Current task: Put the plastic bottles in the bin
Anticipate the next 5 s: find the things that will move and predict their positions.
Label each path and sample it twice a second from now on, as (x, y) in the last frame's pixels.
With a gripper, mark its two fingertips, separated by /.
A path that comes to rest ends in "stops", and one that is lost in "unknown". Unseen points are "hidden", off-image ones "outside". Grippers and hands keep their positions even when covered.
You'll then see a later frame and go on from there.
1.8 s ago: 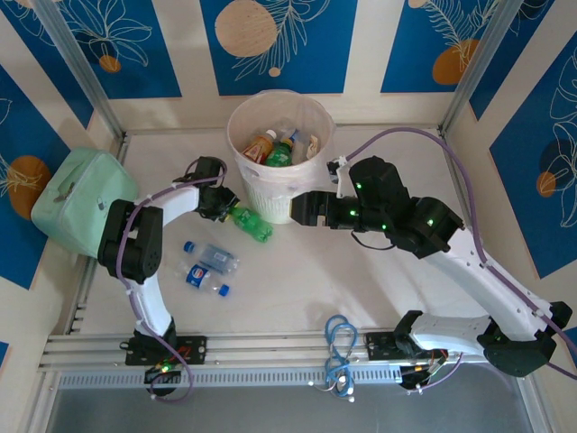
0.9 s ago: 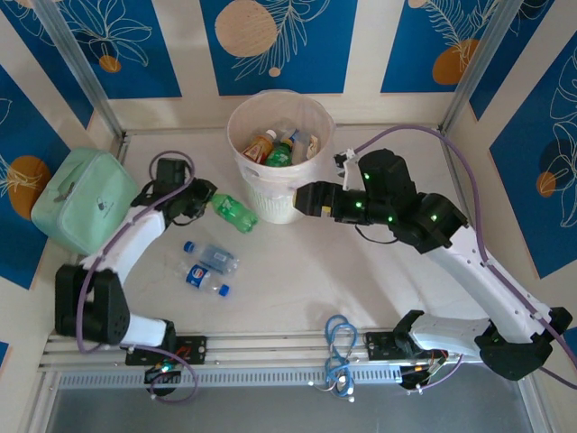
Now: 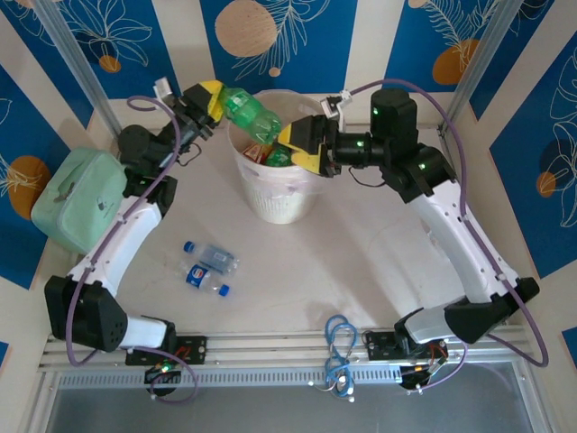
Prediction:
green plastic bottle: (249, 114) (263, 118) (262, 118) (263, 124) (264, 130) (268, 143) stops
clear Pepsi bottle: (202, 279) (202, 279) (202, 279) (202, 279) (202, 279) (202, 279) (202, 279) (202, 279) (200, 279) (200, 280) (197, 268)
robot's left gripper: (222, 91)/(219, 85) (245, 95)/(240, 90) (246, 96)/(239, 88) (199, 135)/(210, 114) (175, 229)/(202, 208) (169, 246)/(196, 226) (167, 264)/(189, 246) (172, 280)/(188, 261) (179, 281)/(193, 263) (182, 284)/(194, 267) (180, 270)/(191, 254)
robot's right gripper: (280, 139)/(294, 156) (272, 128)/(281, 145) (272, 129)/(279, 141) (281, 125)/(292, 135) (278, 128)/(293, 135) (264, 132)/(288, 139) (264, 154)/(291, 156) (261, 195)/(288, 193) (261, 200)/(288, 198) stops

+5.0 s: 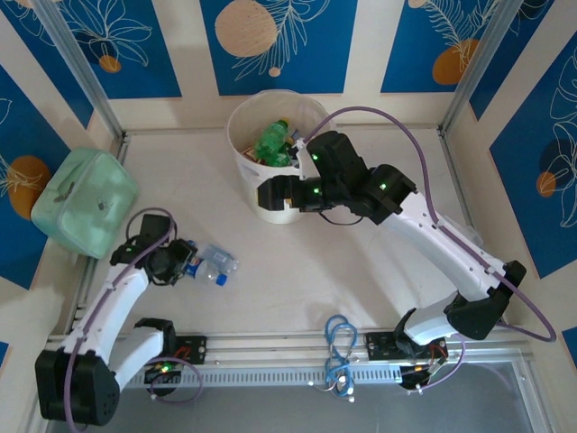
clear Pepsi bottle: (197, 268) (211, 196) (222, 161) (225, 161) (228, 162) (230, 163) (262, 132) (293, 126) (301, 140) stops
robot's left gripper: (180, 271)/(191, 255) (205, 190)/(210, 175) (218, 151)/(215, 140) (221, 153)/(217, 142) (223, 152)/(218, 142) (226, 153)/(221, 143) (218, 167)/(221, 147) (205, 186)/(217, 166) (183, 216)/(204, 193) (181, 230)/(201, 208) (182, 234)/(201, 211)
robot's right gripper: (260, 198)/(287, 198) (250, 202)/(276, 204) (251, 194)/(269, 199) (254, 183)/(268, 189) (247, 184)/(259, 190) (245, 186)/(252, 189) (277, 148)/(284, 152) (305, 136)/(314, 139) (304, 137)/(332, 143) (306, 146)/(317, 148) (303, 151)/(314, 153)

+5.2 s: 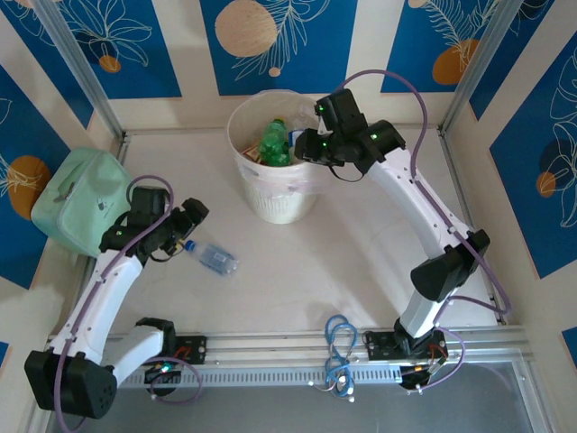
clear water bottle with pale blue label: (214, 258) (214, 258) (214, 258) (215, 258) (213, 261) (212, 253) (219, 218) (229, 176) (230, 157) (233, 150) (245, 138)
robot's left gripper: (182, 236)/(202, 213) (182, 246)/(203, 223) (181, 255)/(202, 236) (184, 253)/(199, 240) (189, 251)/(200, 242) (191, 246)/(199, 240) (196, 191)/(202, 185) (212, 136)/(212, 130) (217, 123)/(213, 117) (223, 126)/(215, 114) (168, 145)/(182, 123)
robot's right gripper: (301, 150)/(312, 152) (293, 148)/(309, 150) (278, 174)/(299, 173) (271, 187)/(292, 185) (271, 187)/(292, 185) (270, 187)/(291, 186) (266, 187)/(291, 188) (264, 179)/(284, 187) (243, 171)/(259, 182) (236, 171)/(246, 177) (251, 125)/(264, 134)

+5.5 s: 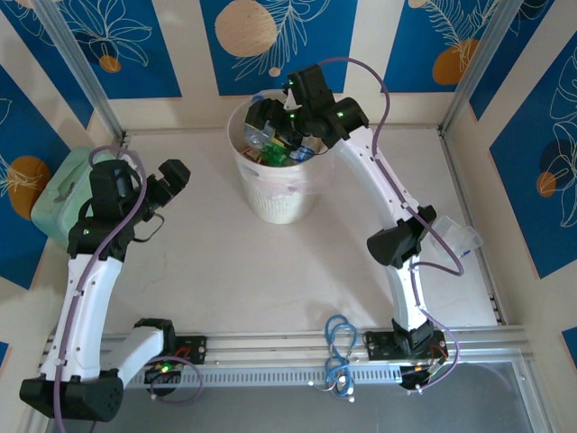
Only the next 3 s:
clear water bottle with pale blue label: (257, 126) (252, 130) (248, 134) stops
robot's left gripper: (160, 192)/(184, 170) (157, 192)/(182, 170) (156, 197)/(182, 176) (158, 217)/(187, 198) (133, 208)/(166, 191) (135, 223)/(168, 214) (162, 212)/(193, 210)
robot's right gripper: (250, 123)/(272, 136) (258, 126)/(280, 137) (245, 119)/(254, 122) (244, 131)/(252, 134) (286, 145)/(316, 144) (390, 224)/(424, 236) (370, 213)/(401, 215)

